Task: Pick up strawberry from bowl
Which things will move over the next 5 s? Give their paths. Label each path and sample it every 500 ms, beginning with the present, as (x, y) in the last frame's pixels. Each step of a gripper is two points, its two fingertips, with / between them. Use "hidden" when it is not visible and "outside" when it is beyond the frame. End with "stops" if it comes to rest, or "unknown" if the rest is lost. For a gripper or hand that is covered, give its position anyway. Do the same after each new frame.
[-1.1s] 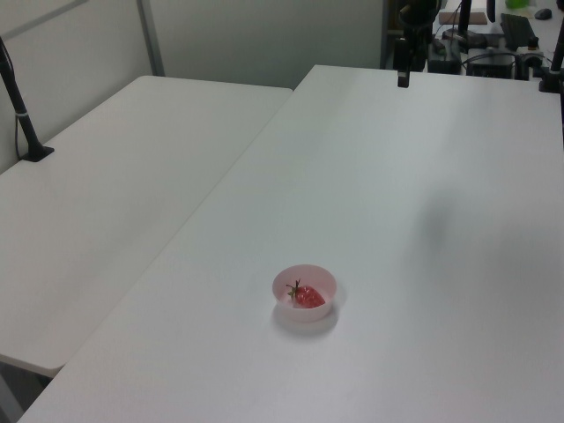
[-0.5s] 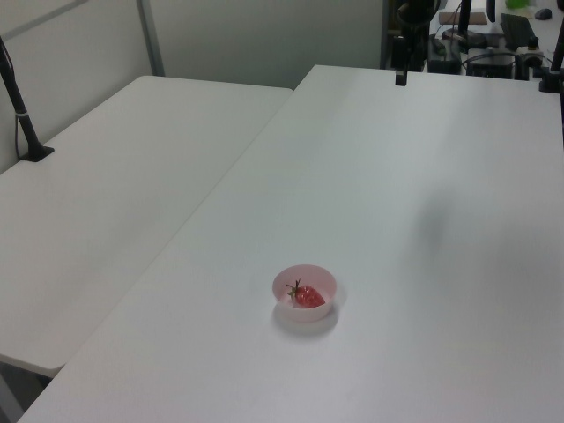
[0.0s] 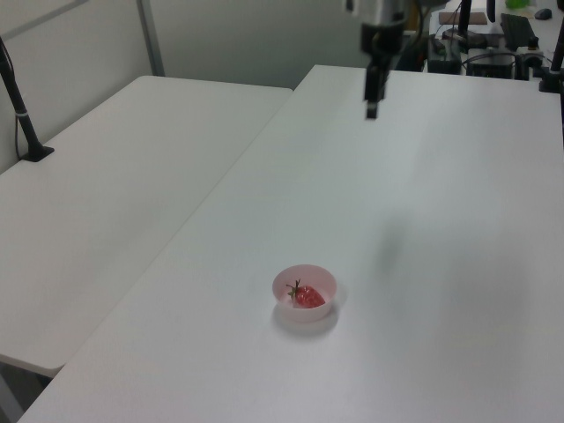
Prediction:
red strawberry: (308, 297) (308, 297) (308, 297) (308, 297) (308, 296) (300, 285) (296, 182) (362, 118) (383, 123) (387, 135) (389, 139)
gripper: (382, 97)/(374, 115) (324, 193)/(319, 216) (303, 252)/(300, 277) (303, 277)/(301, 304) (305, 288)/(305, 308) (296, 282)/(296, 298) (292, 177)/(288, 189) (359, 112)/(358, 121) (388, 116)/(387, 125) (386, 121)/(383, 136) (394, 77)/(382, 95)

